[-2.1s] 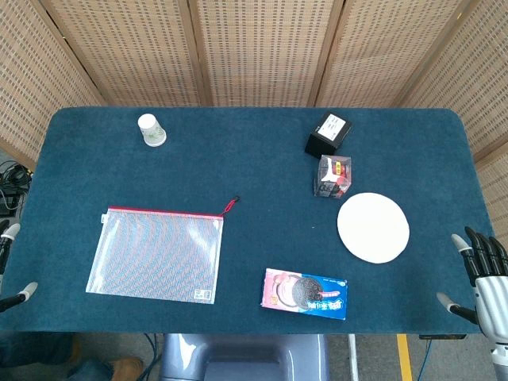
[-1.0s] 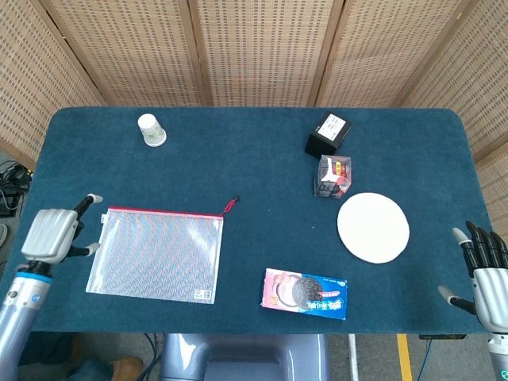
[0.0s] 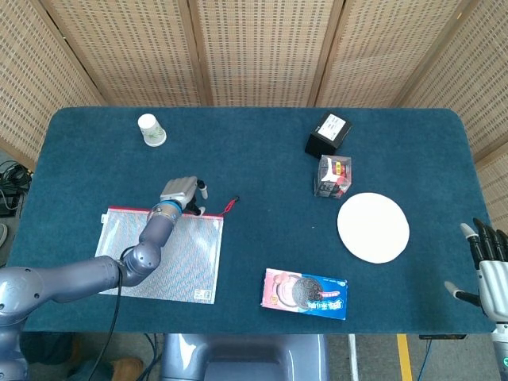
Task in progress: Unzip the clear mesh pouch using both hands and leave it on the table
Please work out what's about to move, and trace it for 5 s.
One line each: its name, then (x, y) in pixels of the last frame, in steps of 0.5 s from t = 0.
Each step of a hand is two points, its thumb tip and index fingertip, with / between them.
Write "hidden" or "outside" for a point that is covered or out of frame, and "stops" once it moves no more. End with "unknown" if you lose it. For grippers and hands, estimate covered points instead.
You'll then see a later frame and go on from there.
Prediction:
clear mesh pouch with red zipper: (158, 254) (158, 254) (158, 254) (158, 254) (158, 254) (158, 254) (161, 254) (168, 249) (187, 238) (199, 235) (203, 234)
left robot hand: (203, 210)/(206, 197) (220, 209)/(224, 198) (228, 210)/(230, 199) (232, 211)/(234, 203) (233, 211)/(234, 206) (234, 211)/(235, 207) (237, 207)/(238, 204) (232, 197)/(233, 193) (242, 185)/(242, 181) (251, 182)/(252, 178) (254, 181)/(256, 177)
right robot hand: (445, 283)/(462, 225) (451, 283)/(470, 225) (453, 283)/(471, 225) (453, 283)/(471, 225) (454, 283)/(473, 224) (454, 283)/(474, 224) (451, 282)/(470, 223) (427, 273)/(440, 214) (361, 246)/(363, 191) (298, 226)/(295, 195) (271, 218)/(273, 195)

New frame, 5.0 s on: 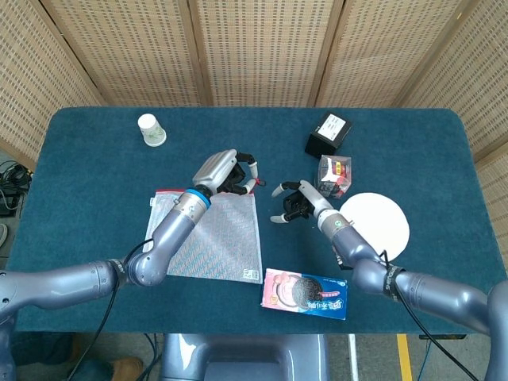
clear mesh pouch with red zipper: (203, 234) (204, 234) (207, 232) (209, 229) (214, 227) (218, 226) (220, 224) (224, 221) (229, 219) (236, 211) (244, 199)
left robot hand: (254, 181)/(256, 177) (258, 182)/(259, 178) (260, 179)/(260, 175) (260, 179)/(260, 175) (260, 179)/(261, 175) (254, 176)/(255, 172) (248, 172)/(250, 168) (240, 168)/(242, 164) (233, 165)/(235, 162) (223, 159)/(225, 155) (205, 152)/(207, 149)
right robot hand: (271, 218)/(273, 195) (261, 210)/(265, 190) (252, 205)/(257, 189) (254, 198)/(257, 189) (259, 194)/(260, 187) (262, 192)/(264, 186) (262, 191)/(264, 186) (262, 187)/(264, 182) (262, 182)/(264, 177) (266, 173)/(268, 169) (281, 164)/(284, 159)

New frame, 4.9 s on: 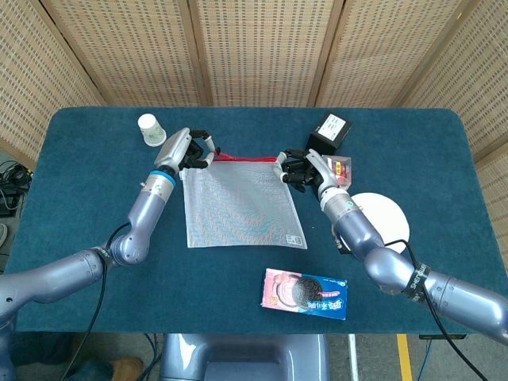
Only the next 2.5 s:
clear mesh pouch with red zipper: (240, 203) (256, 181) (269, 171) (273, 176) (277, 190) (277, 190)
left robot hand: (212, 154)/(214, 151) (179, 145)/(180, 141) (167, 143)/(168, 139) (175, 157)/(169, 119) (154, 166)/(139, 107) (86, 210)/(66, 149)
right robot hand: (275, 167)/(278, 162) (304, 152)/(309, 145) (325, 146)/(331, 141) (321, 161)/(333, 126) (346, 180)/(367, 128) (399, 219)/(407, 162)

